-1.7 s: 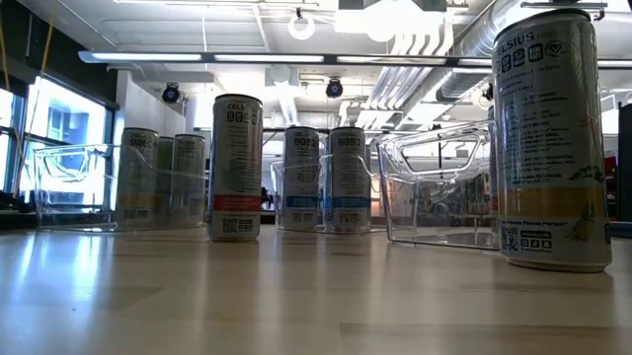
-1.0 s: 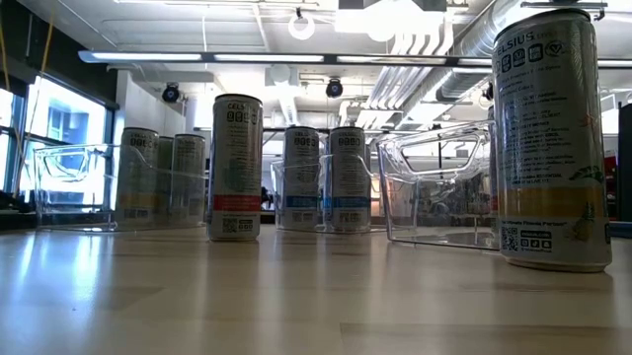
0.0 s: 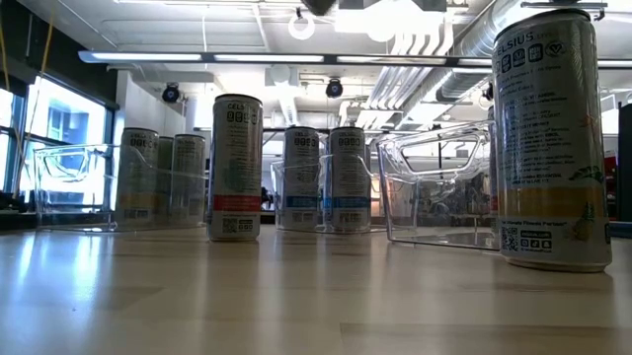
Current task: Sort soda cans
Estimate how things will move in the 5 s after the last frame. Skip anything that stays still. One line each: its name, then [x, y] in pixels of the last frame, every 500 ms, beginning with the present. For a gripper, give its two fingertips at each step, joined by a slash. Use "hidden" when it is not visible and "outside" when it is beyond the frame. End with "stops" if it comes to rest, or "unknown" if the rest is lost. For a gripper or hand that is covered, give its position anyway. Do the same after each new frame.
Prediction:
silver can with red stripe: [319, 3] [400, 30] [482, 57] [510, 106] [489, 154] [479, 161] [476, 166] stops
robot's left gripper: outside outside outside outside outside outside outside outside [233, 27]/outside [222, 69]/[210, 18] [231, 85]/[221, 60]
robot's right gripper: outside outside/[476, 2] [505, 28]/[516, 52] [518, 89]/[529, 101] [491, 134]/[511, 142] [470, 133]/[502, 145] [483, 117]/[520, 129] [494, 63]/[529, 82] [482, 9]/[516, 39] [448, 3]/[481, 32] [438, 10]/[469, 35]

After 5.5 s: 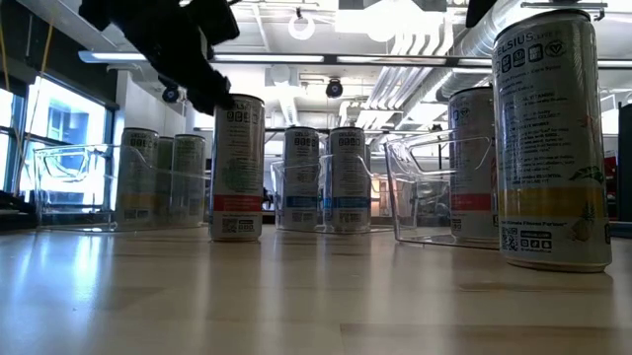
silver can with red stripe: [476, 166] [476, 166] [476, 166] [476, 166] [476, 166] [476, 166] [474, 166] [463, 166] [452, 166] [443, 164] [433, 163]
silver can with red stripe: [238, 168] [235, 153] [270, 96] [353, 52] [404, 77] [418, 100] [427, 117] [420, 116] [411, 119] [394, 141] [376, 164]
clear plastic bin: [480, 186] [480, 186] [480, 186] [480, 186] [480, 186] [480, 186] [478, 187] [470, 188] [462, 188] [453, 186] [443, 184]
silver can with red stripe: hidden hidden hidden hidden hidden hidden hidden hidden [488, 173] [481, 172] [474, 171]
robot's left gripper: [246, 124]/[233, 105] [255, 141]/[249, 129] [278, 36]/[268, 13] [346, 11]/outside [401, 35]/[412, 19] [428, 76]/[439, 63] [421, 92]/[431, 82] [405, 78]/[416, 66] [406, 95]/[414, 82] [388, 130]/[392, 120] [384, 135]/[385, 122]
robot's right gripper: [439, 10]/[469, 35] [437, 11]/[468, 36] outside/[451, 16] outside outside outside outside outside outside stops

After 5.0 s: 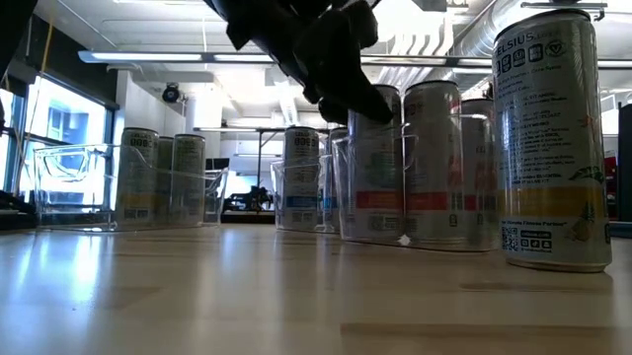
robot's left gripper: [384, 135]/[385, 122] [389, 130]/[391, 113] [380, 115]/[380, 84] [347, 39]/outside outside [282, 6]/outside outside outside outside outside outside
robot's right gripper: outside outside outside outside outside [552, 5]/[528, 42] [518, 17]/[513, 47] [450, 18]/[459, 51] [439, 20]/[471, 60] outside/[504, 43] outside/[500, 39]

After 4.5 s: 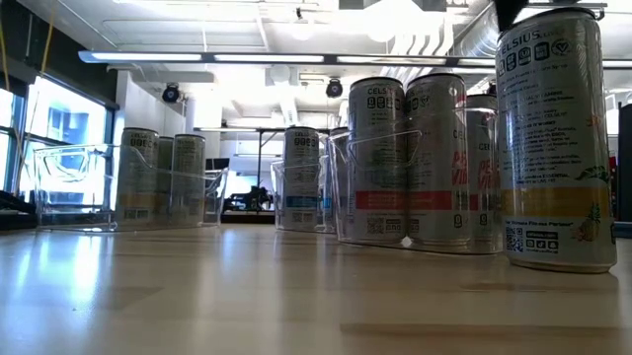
silver can with yellow stripe: [555, 141] [555, 141] [555, 141] [555, 141] [556, 141] [556, 128] [511, 63] [324, 16] [247, 8] hidden hidden
robot's right gripper: outside/[504, 43] outside/[500, 39] [519, 32]/[507, 78] [541, 76]/[520, 103] [549, 96]/[533, 118] [562, 103]/[548, 116] outside/[510, 26] outside outside outside outside

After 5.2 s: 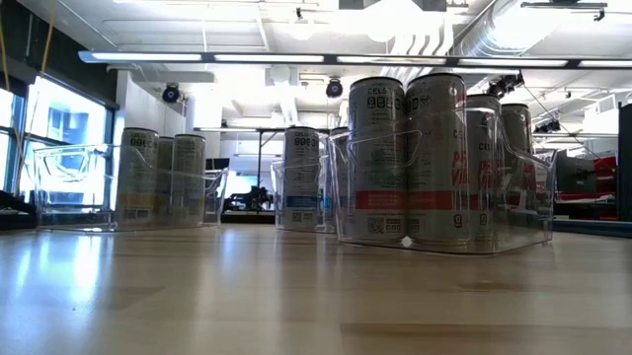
silver can with yellow stripe: hidden [152, 2] [162, 9] [177, 14] [196, 16] [212, 20] [220, 38] [182, 56] [162, 95] [158, 129] [157, 159]
clear plastic bin: [127, 189] [127, 189] [127, 189] [127, 189] [127, 189] [127, 189] [127, 189] [127, 189] [127, 189] [133, 189] [140, 189]
robot's left gripper: outside outside [188, 5]/outside [193, 12]/outside [213, 20]/outside [208, 24]/outside [189, 2]/outside [162, 22]/outside outside stops
robot's right gripper: outside outside outside outside outside/[215, 0] outside/[222, 0] [202, 10]/[225, 28] [165, 10]/[188, 32] [154, 62]/[176, 82] [157, 95]/[180, 112] [150, 127]/[175, 141]

